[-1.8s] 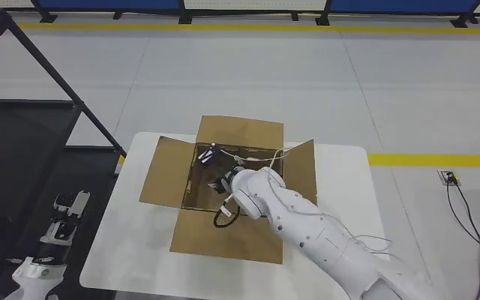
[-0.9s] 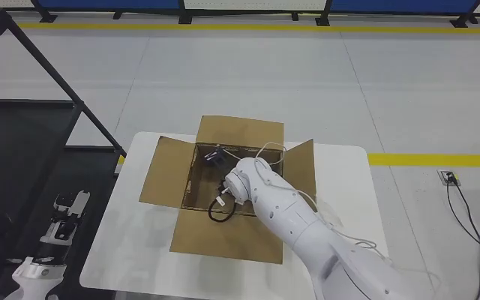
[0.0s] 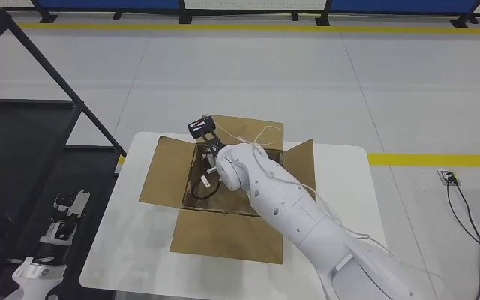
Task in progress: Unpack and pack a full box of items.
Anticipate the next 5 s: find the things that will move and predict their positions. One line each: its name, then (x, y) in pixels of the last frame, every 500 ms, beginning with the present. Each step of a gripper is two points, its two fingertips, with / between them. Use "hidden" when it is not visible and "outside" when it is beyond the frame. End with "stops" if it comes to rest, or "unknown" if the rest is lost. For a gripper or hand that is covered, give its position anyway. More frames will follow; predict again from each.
aerosol can: (212, 160) (260, 173) (307, 187) (355, 200) (355, 200) (355, 200) (355, 200) (355, 200) (355, 200) hidden (355, 200)
white spray bottle: hidden hidden hidden (254, 184) (254, 184) (254, 184) (254, 184) (254, 184) (249, 173) (283, 163) (373, 196)
robot's right gripper: (205, 155)/(214, 150) (273, 121)/(287, 120) (372, 147)/(385, 151) (357, 194)/(369, 196) (347, 195)/(366, 199) (317, 154)/(364, 157) (226, 189)/(263, 167) (239, 191)/(270, 177) (240, 177)/(247, 174) (276, 164)/(285, 161) (367, 192)/(377, 194)

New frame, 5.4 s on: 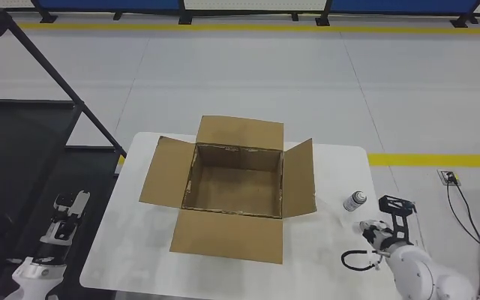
white spray bottle: (370, 227) (364, 226) (362, 221) stops
robot's right gripper: (363, 223)/(372, 226) (355, 223)/(367, 227) (346, 216)/(388, 227) (343, 213)/(388, 224) (328, 200)/(367, 205) (309, 178)/(329, 181) (295, 173)/(318, 178) (300, 173)/(303, 173) (296, 173)/(296, 173) (323, 165)/(351, 176) (352, 204)/(392, 222)

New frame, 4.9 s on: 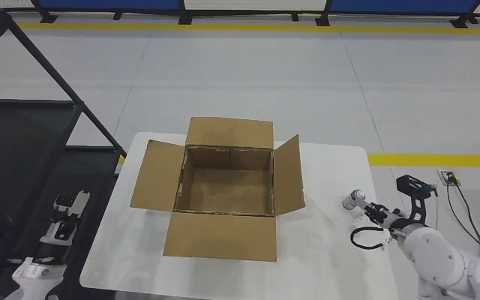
white spray bottle: (361, 220) (361, 220) (361, 220) (361, 220) (342, 213) (292, 193) (242, 173) hidden hidden hidden hidden
robot's right gripper: (352, 198)/(394, 216) (354, 216)/(378, 227) (351, 215)/(372, 225) (350, 216)/(371, 225) (358, 217)/(368, 223) (376, 168)/(384, 173) (243, 166)/(253, 163) (215, 187)/(224, 182) (220, 191)/(229, 187) (214, 192)/(232, 185) (186, 183)/(219, 169)

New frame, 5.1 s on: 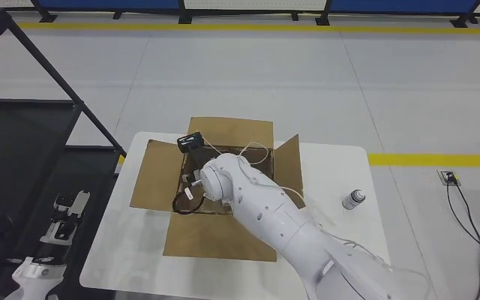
aerosol can: (353, 199) (353, 199) (353, 199) (353, 199) (354, 180) (301, 160) hidden hidden hidden hidden hidden
robot's right gripper: (180, 180)/(215, 165) (226, 161)/(275, 150) (344, 170)/(391, 187) (338, 187)/(379, 203) (350, 186)/(360, 191) (318, 136)/(331, 138) (230, 173)/(240, 168) (235, 184)/(244, 179) (226, 186)/(246, 177) (208, 179)/(247, 164) (223, 165)/(273, 154)

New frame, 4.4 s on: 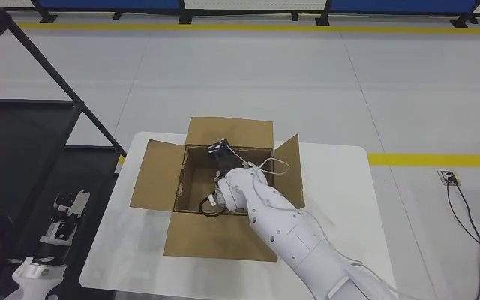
cardboard box: (225, 185) (225, 185) (225, 185) (225, 185) (225, 185) (225, 185) (225, 185) (230, 185) (237, 184) stops
robot's left gripper: (71, 195)/(85, 193) (71, 195)/(85, 193) (53, 197)/(75, 194) (62, 196)/(87, 189) (90, 187)/(114, 175) (119, 182)/(141, 174) (123, 178)/(146, 173) (136, 180)/(158, 180) (152, 176)/(175, 184) (169, 177)/(193, 188) (193, 183)/(220, 196)
robot's right gripper: (212, 183)/(248, 168) (215, 169)/(264, 156) (265, 150)/(305, 151) (282, 146)/(318, 156) (272, 159)/(298, 171) (240, 157)/(267, 168) (224, 161)/(255, 171) (218, 164)/(251, 173) (219, 165)/(252, 174) (227, 161)/(259, 172) (236, 168)/(265, 182)

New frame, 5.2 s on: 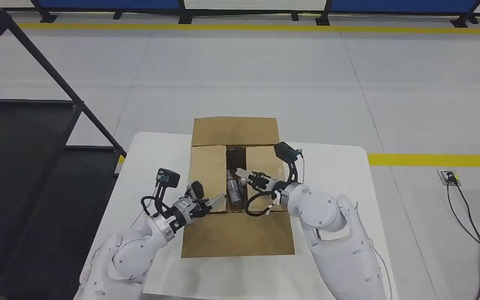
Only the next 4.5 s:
cardboard box: (238, 184) (236, 184) (235, 184) (234, 184) (231, 184) (229, 184) (228, 183) (228, 182) (228, 176) (229, 175)
robot's left gripper: (198, 185)/(226, 197) (199, 186)/(227, 195) (187, 176)/(213, 185) (154, 178)/(178, 182) (138, 177)/(162, 180) (123, 197)/(149, 207) (155, 237)/(168, 261) (167, 234)/(167, 250) (170, 204)/(169, 211) (180, 186)/(189, 186)
robot's right gripper: (235, 170)/(263, 183) (234, 171)/(262, 184) (260, 182)/(287, 192) (262, 191)/(289, 203) (255, 196)/(280, 206) (282, 166)/(300, 182) (291, 154)/(302, 173) (289, 149)/(300, 169) (286, 132)/(298, 156) (285, 129)/(293, 154)

